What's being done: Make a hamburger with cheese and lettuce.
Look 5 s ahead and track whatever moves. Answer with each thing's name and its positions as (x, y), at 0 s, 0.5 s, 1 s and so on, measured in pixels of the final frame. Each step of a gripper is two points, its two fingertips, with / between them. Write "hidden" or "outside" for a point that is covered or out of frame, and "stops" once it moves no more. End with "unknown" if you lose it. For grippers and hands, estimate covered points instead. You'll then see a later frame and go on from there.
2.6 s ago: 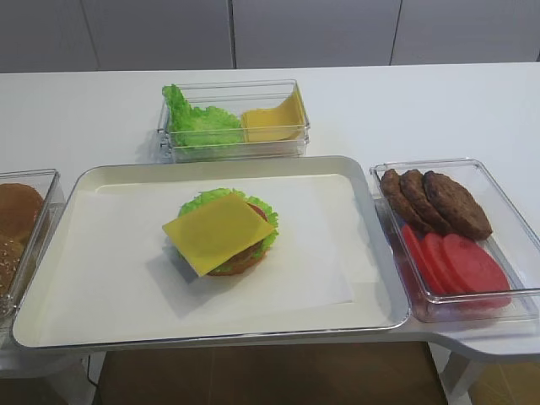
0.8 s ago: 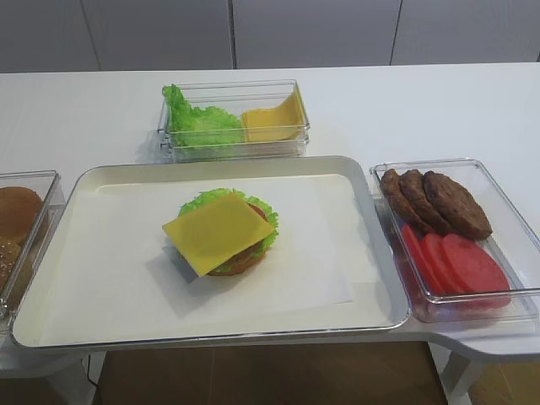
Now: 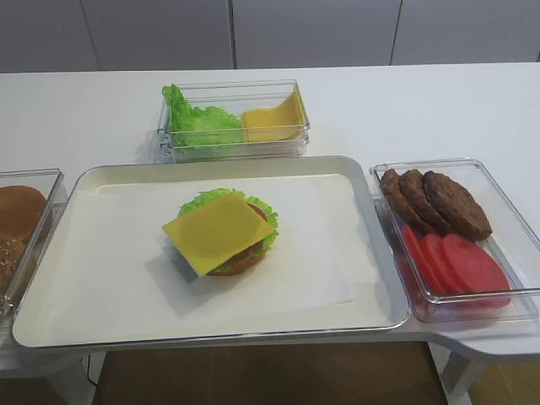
sesame top bun: (3, 263) (0, 263) (0, 263) hidden hidden hidden (17, 173) (78, 151) (131, 142) (167, 148) (204, 154)
clear plastic bun container: (13, 244) (9, 245) (9, 244) (4, 235) stops
robot's left gripper: outside outside outside outside outside outside outside/(2, 135) (63, 124)/(66, 122) (111, 104)/(114, 101) (163, 106)/(166, 103) (184, 121)/(187, 118)

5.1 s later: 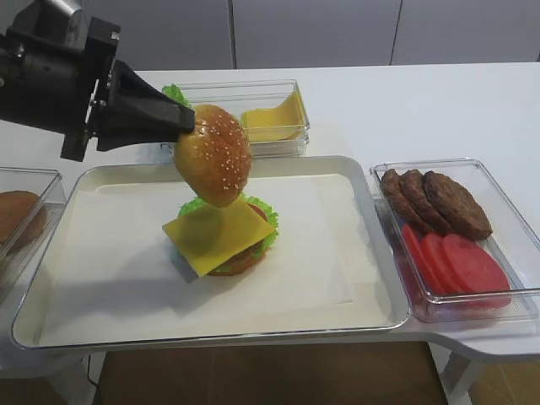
sesame top bun: (213, 155) (223, 156) (224, 182) (220, 176) (222, 188) (224, 193) (227, 197) (229, 199) (231, 201) stops
burger stack with cheese and lettuce: (224, 233) (224, 233) (224, 233) (224, 233) (224, 233) (224, 233) (226, 233) (231, 233) (236, 233) stops
white paper sheet: (200, 249) (200, 249) (200, 249) (200, 249) (200, 249) (200, 249) (201, 249) (206, 249) (211, 249) stops
robot's left gripper: (190, 126)/(192, 123) (196, 129)/(197, 126) (193, 158)/(194, 154) (189, 153)/(190, 149) (193, 166)/(194, 162) (198, 173)/(198, 169) (198, 177)/(199, 173) (195, 182)/(197, 176) (193, 190)/(197, 179) (192, 196)/(197, 184) (192, 198)/(197, 185)

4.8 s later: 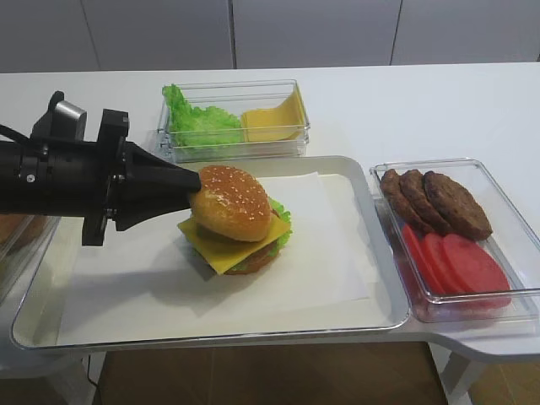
sesame top bun: (230, 203) (228, 206) (226, 208) (223, 210) (223, 212) (222, 214) (224, 215) (229, 214) stops
robot's left gripper: (192, 197)/(197, 184) (191, 202)/(198, 184) (189, 208)/(200, 183) (186, 214)/(199, 187) (185, 215)/(198, 188) (183, 219)/(199, 188) (187, 223)/(205, 193) (190, 222)/(208, 192) (189, 228)/(210, 193) (188, 228)/(210, 193) (185, 232)/(208, 199)

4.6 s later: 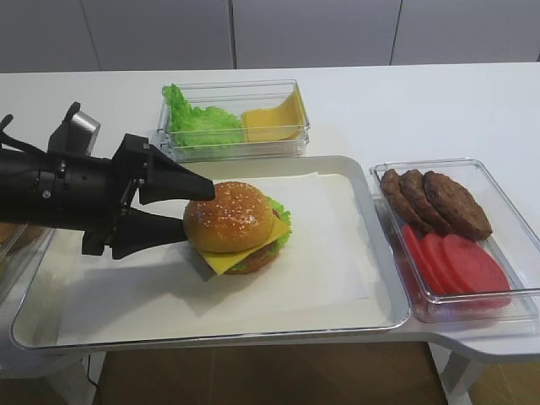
robot's left gripper: (188, 228)/(210, 194) (185, 232)/(208, 199) (184, 230)/(208, 199) (179, 229)/(204, 200) (168, 212)/(190, 184) (158, 191)/(173, 171) (163, 171)/(167, 168) (142, 184)/(142, 184) (57, 195)/(57, 195) outside outside

